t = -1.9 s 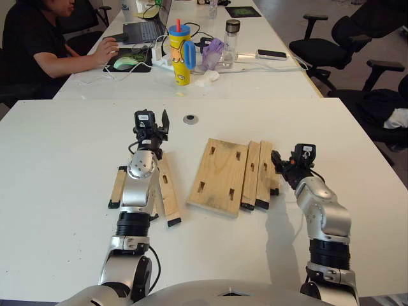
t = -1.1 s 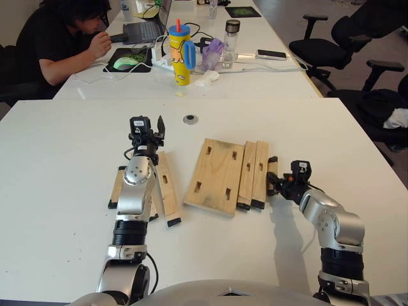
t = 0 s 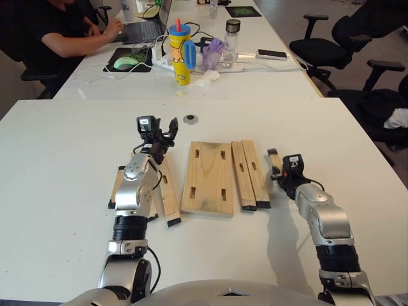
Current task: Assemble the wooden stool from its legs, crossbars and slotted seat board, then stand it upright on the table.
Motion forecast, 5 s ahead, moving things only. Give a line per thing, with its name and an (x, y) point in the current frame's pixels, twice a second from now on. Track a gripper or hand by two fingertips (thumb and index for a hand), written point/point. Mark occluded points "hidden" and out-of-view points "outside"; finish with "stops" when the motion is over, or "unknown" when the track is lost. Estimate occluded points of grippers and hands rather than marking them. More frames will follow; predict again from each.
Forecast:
short wooden crossbar with black ends: (277, 166) (227, 126) (222, 129) (220, 130) (207, 126) (184, 119) (160, 155) (150, 167) (147, 170) (149, 160) (155, 161)
left gripper: (159, 118)/(176, 117) (215, 102)/(221, 105) (211, 102)/(218, 107) (210, 102)/(216, 107) (193, 100)/(200, 105) (166, 97)/(172, 100) (140, 138)/(146, 140) (129, 152)/(135, 154) (125, 156)/(131, 157) (135, 143)/(141, 142) (147, 144)/(154, 144)
right gripper: (273, 167)/(282, 166) (221, 129)/(232, 124) (216, 131)/(227, 125) (214, 133)/(224, 125) (223, 142)/(234, 135) (239, 158)/(250, 151) (254, 149)/(266, 144) (253, 147)/(264, 143) (249, 147)/(261, 143) (244, 148)/(254, 143) (244, 156)/(256, 152)
human hand on the left: (120, 27)/(121, 21) (120, 32)/(122, 27) (121, 31)/(122, 26) (122, 31)/(123, 27) (121, 32)/(123, 28) (120, 32)/(122, 29) (122, 32)/(124, 28) (101, 24)/(106, 20) (85, 17)/(93, 14) (86, 18)/(94, 15) (87, 22)/(94, 18)
human hand on the right: (93, 34)/(99, 33) (125, 28)/(131, 28) (125, 29)/(131, 29) (126, 29)/(132, 29) (126, 29)/(131, 29) (124, 30)/(130, 30) (126, 29)/(132, 29) (125, 30)/(131, 30) (124, 31)/(131, 31) (123, 31)/(130, 32) (122, 34)/(129, 34)

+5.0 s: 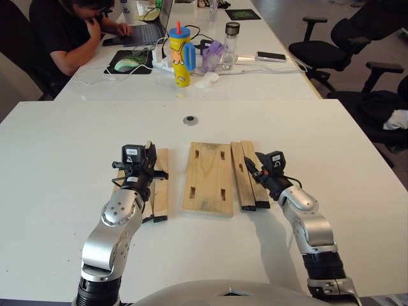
short wooden crossbar with black ends: (155, 161) (148, 161) (145, 161) (145, 160) (145, 160) (142, 159) (142, 159) (143, 159) (144, 159) (146, 157) (147, 154)
wooden leg with black tip: (161, 184) (156, 184) (153, 184) (152, 184) (150, 183) (149, 182) (150, 180) (151, 179) (151, 178) (152, 176) (154, 173)
wooden leg with black tip: (149, 185) (143, 185) (139, 185) (136, 184) (134, 184) stops
left gripper: (147, 144)/(154, 144) (138, 145)/(145, 145) (135, 146)/(142, 147) (135, 148)/(145, 150) (133, 146)/(146, 149) (126, 125)/(145, 128) (128, 121)/(143, 122) (131, 118)/(141, 117) (127, 101)/(134, 100) (128, 94)/(135, 92) (135, 112)/(145, 112)
right gripper: (244, 156)/(256, 152) (242, 156)/(253, 151) (240, 155)/(251, 150) (238, 154)/(249, 149) (236, 153)/(247, 148) (235, 151)/(245, 146) (233, 149)/(244, 143) (231, 146)/(243, 141) (230, 144)/(241, 139) (228, 146)/(239, 141) (227, 148)/(238, 143)
human hand on the left: (87, 22)/(94, 18) (90, 24)/(97, 22) (91, 25)/(98, 24) (91, 25)/(99, 24) (92, 25)/(99, 23) (94, 24)/(101, 22) (96, 25)/(103, 23) (98, 26)/(105, 25) (100, 27)/(107, 26) stops

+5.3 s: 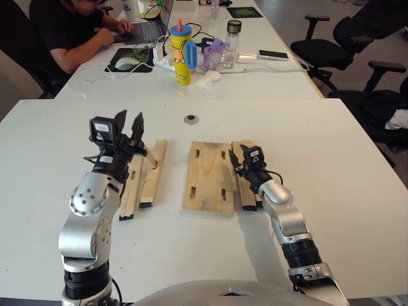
short wooden crossbar with black ends: (146, 154) (146, 154) (148, 140) (151, 124) (164, 112) (192, 106) (199, 116) (199, 123) (210, 132) (234, 136) (242, 124)
wooden leg with black tip: (154, 173) (154, 173) (157, 160) (161, 144) (178, 135) (216, 133) (224, 142) (226, 148) (237, 155) (266, 153) (277, 135)
left gripper: (126, 110)/(142, 112) (132, 135)/(152, 135) (135, 126)/(150, 127) (139, 111)/(150, 114) (151, 98)/(159, 102) (175, 87)/(182, 91) (180, 94)/(187, 99) (178, 99)/(190, 103) (179, 118)/(192, 122) (189, 162)/(195, 170) (218, 193)/(218, 207)
right gripper: (229, 149)/(240, 144) (226, 149)/(238, 143) (226, 146)/(238, 141) (226, 143)/(240, 138) (230, 136)/(243, 131) (242, 124)/(251, 117) (245, 132)/(252, 118) (244, 128)/(252, 120) (252, 125)/(260, 124) (278, 124)/(283, 126) (288, 105)/(291, 112)

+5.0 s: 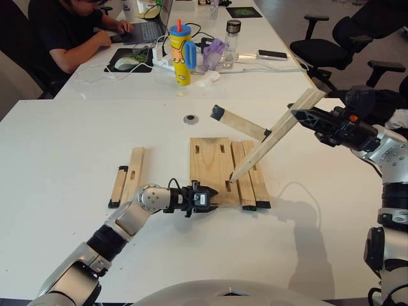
slotted wooden seat board: (212, 171) (203, 166) (202, 166) (202, 167) (201, 168) (203, 166) (203, 164) (202, 164) (203, 163) (206, 163) (208, 162)
short wooden crossbar with black ends: (242, 124) (214, 143) (202, 147) (201, 155) (199, 161) (203, 159) (204, 156) (203, 156) (205, 155) (208, 155) (210, 155)
wooden leg with black tip: (277, 135) (247, 148) (236, 144) (235, 150) (233, 155) (235, 153) (237, 150) (236, 150) (237, 149) (240, 149) (243, 148)
wooden leg with black tip: (243, 175) (242, 175) (240, 175) (240, 176) (239, 176) (242, 177) (242, 177) (242, 177) (243, 172) (246, 163) (249, 155)
left gripper: (218, 193)/(218, 207) (208, 186)/(207, 200) (207, 186)/(205, 200) (206, 187)/(205, 200) (205, 187)/(205, 201) (208, 185)/(210, 197) (210, 182)/(213, 194) (209, 181)/(213, 193) (210, 181)/(214, 193) (212, 181)/(217, 192) (214, 180)/(219, 191)
right gripper: (288, 105)/(291, 112) (251, 120)/(252, 131) (234, 119)/(236, 132) (232, 129)/(235, 145) (228, 139)/(231, 155) (238, 150)/(238, 167) (240, 169)/(248, 169) (235, 183)/(251, 177) (237, 182)/(252, 180) (240, 173)/(254, 170) (244, 163)/(256, 160)
human hand on the left: (100, 31)/(107, 32) (98, 34)/(105, 35) (98, 35)/(106, 37) (99, 38)/(107, 39) (100, 41)/(108, 42) (97, 33)/(103, 32) (91, 27)/(96, 25) (89, 28)/(94, 26) (90, 29)/(96, 27) (92, 30)/(98, 28) (94, 31)/(100, 28)
human hand on the right: (124, 31)/(131, 31) (121, 32)/(128, 32) (119, 35)/(127, 35) (120, 37)/(127, 37) (121, 42)/(128, 42) (125, 42)/(133, 42) stops

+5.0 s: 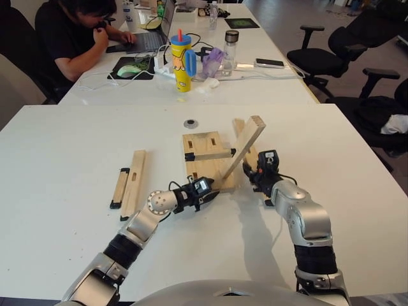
short wooden crossbar with black ends: (210, 155) (205, 156) (204, 156) (204, 156) (204, 156) (204, 156) (204, 156) (211, 152) (218, 148) stops
wooden leg with black tip: (243, 148) (240, 151) (240, 150) (240, 150) (240, 150) (240, 150) (240, 150) (245, 144) (250, 138) (252, 135) (252, 135)
wooden leg with black tip: (249, 155) (284, 61) (246, 94) (230, 139) (224, 179) (224, 188) (160, 182) (161, 166) (162, 151) (169, 149) (175, 150)
left gripper: (214, 180)/(219, 191) (214, 178)/(220, 192) (202, 161)/(206, 180) (201, 153)/(204, 169) (203, 149)/(206, 159) (200, 154)/(203, 163) (147, 156)/(150, 163) (149, 143)/(154, 152) (152, 131)/(158, 140) (161, 129)/(168, 139) (169, 130)/(176, 141)
right gripper: (244, 163)/(256, 160) (275, 70)/(291, 70) (260, 130)/(270, 117) (250, 175)/(255, 156) (245, 206)/(244, 184) (246, 209)/(239, 187) (219, 193)/(224, 178) (215, 186)/(225, 174) (211, 180)/(225, 170) (208, 178)/(221, 170) (207, 178)/(219, 170)
human hand on the left: (94, 31)/(100, 28) (90, 22)/(97, 20) stops
human hand on the right: (127, 43)/(134, 43) (123, 34)/(131, 34) stops

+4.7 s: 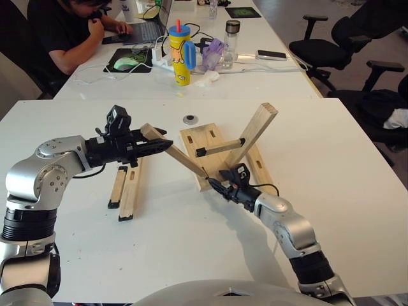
slotted wooden seat board: (210, 156) (210, 156) (214, 156) (218, 156) stops
short wooden crossbar with black ends: (221, 147) (221, 147) (224, 146) (227, 146) (230, 146) (230, 146) (231, 146) (231, 147) (230, 146) stops
wooden leg with black tip: (252, 135) (252, 135) (255, 136) (257, 137) (259, 138) (260, 139) (260, 139) (261, 139) (260, 139) stops
wooden leg with black tip: (174, 151) (176, 149) (186, 148) (195, 148) (203, 147) (203, 147) (203, 146) (202, 146) (201, 145) stops
left gripper: (167, 132)/(173, 142) (171, 129)/(177, 141) (183, 128)/(190, 140) (196, 127)/(202, 140) (206, 126)/(212, 140) (206, 126)/(211, 140) (206, 126)/(211, 140) (208, 121)/(213, 134) (217, 97)/(222, 104) (204, 75)/(209, 76) (125, 65)/(132, 63)
right gripper: (208, 178)/(219, 171) (207, 178)/(219, 170) (208, 179)/(218, 172) (208, 180)/(216, 174) (209, 180)/(216, 175) (213, 176)/(219, 173) (217, 172)/(222, 170) (219, 169)/(225, 168) (217, 167)/(222, 166) (214, 166)/(219, 165) (212, 168)/(217, 167)
human hand on the left: (89, 21)/(96, 18) (90, 22)/(97, 19) (94, 25)/(101, 23) (99, 29)/(105, 26) (103, 32)/(108, 29) (102, 32)/(108, 30) (102, 32)/(107, 30) (101, 32)/(106, 30) (99, 31)/(104, 29) (96, 31)/(102, 29) (92, 34)/(98, 32)
human hand on the right: (122, 32)/(130, 33) (123, 33)/(131, 34) (126, 37)/(134, 37) (129, 40)/(137, 41) (132, 43)/(140, 44) (131, 44)/(139, 44) (131, 44)/(139, 44) (130, 44)/(138, 44) (128, 42)/(136, 42) (126, 40)/(134, 41) (124, 41)/(131, 42)

